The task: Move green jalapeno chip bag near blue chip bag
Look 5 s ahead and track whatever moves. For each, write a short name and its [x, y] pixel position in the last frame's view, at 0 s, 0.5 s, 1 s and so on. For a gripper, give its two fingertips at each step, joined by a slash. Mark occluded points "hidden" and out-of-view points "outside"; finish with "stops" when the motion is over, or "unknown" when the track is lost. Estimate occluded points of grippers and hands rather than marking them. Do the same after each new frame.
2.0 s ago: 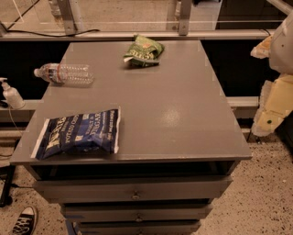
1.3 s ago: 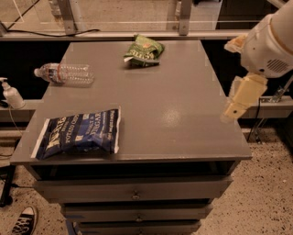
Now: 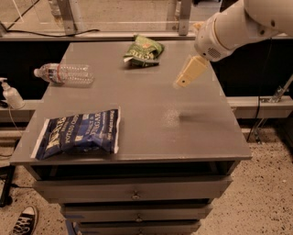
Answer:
green jalapeno chip bag: [144, 52] [144, 52] [144, 52] [144, 52] [144, 51] [145, 50] [146, 50] [145, 51] [142, 58] [144, 73] [143, 87]
robot gripper: [176, 86]/[194, 26] [162, 80]/[187, 31] [147, 72]/[176, 31] [137, 65]/[164, 32] [135, 62]/[155, 38] [136, 60]/[149, 43] [139, 59]/[150, 43] [141, 57]/[149, 43] [141, 63]/[146, 48] [146, 78]/[149, 61] [148, 91]/[149, 73]

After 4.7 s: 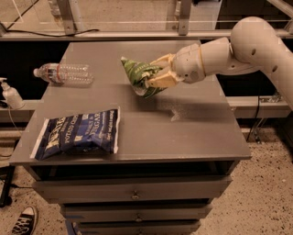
green jalapeno chip bag: [144, 78] [143, 90] [142, 100] [142, 106] [143, 111] [144, 114] stops
robot gripper: [148, 83]/[150, 66] [149, 95]/[149, 76] [149, 105]/[147, 85] [150, 109]/[146, 89] [154, 118]/[143, 85] [158, 127]/[143, 77] [157, 130]/[151, 70] [177, 130]/[181, 67] [188, 129]/[197, 65] [197, 121]/[208, 54] [217, 100]/[229, 22]

